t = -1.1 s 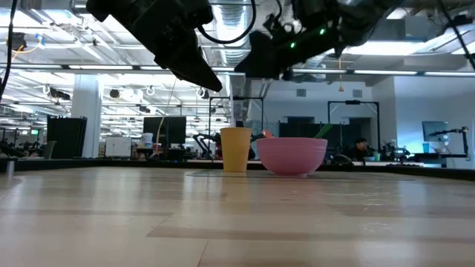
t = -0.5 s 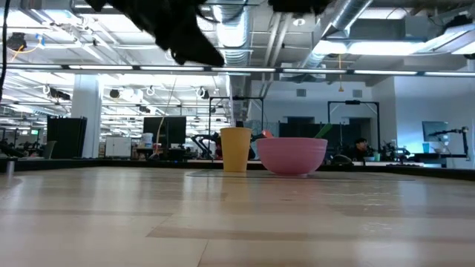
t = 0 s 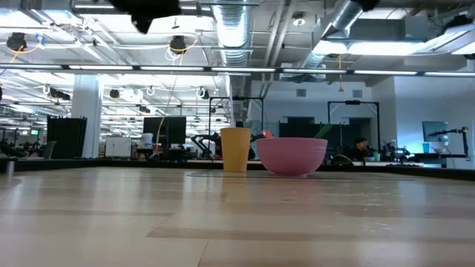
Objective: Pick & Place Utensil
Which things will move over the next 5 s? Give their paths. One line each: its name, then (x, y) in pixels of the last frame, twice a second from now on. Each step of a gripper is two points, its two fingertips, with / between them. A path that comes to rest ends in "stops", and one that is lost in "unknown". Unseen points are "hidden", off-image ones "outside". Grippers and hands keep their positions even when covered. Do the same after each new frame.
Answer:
robot's left gripper: (183, 10)/(180, 4) (143, 17)/(139, 11) (130, 27)/(126, 21) (128, 35)/(123, 29) (128, 43)/(124, 37) (126, 37)/(122, 31) (129, 59)/(126, 54) (126, 80)/(122, 77) (126, 92)/(123, 89) (125, 106)/(121, 104) (123, 117)/(119, 116)
robot's right gripper: outside (356, 7)/(348, 24) (370, 32)/(360, 48) (381, 36)/(370, 53) (380, 46)/(370, 62) (380, 52)/(370, 67) stops

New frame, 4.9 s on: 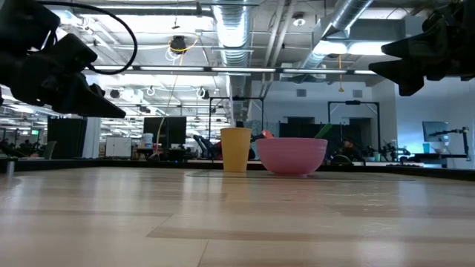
robot's left gripper: (124, 115)/(120, 114) (123, 120)/(119, 119) (129, 111)/(127, 109) (125, 114)/(121, 113) (115, 94)/(108, 91) (114, 80)/(107, 77) stops

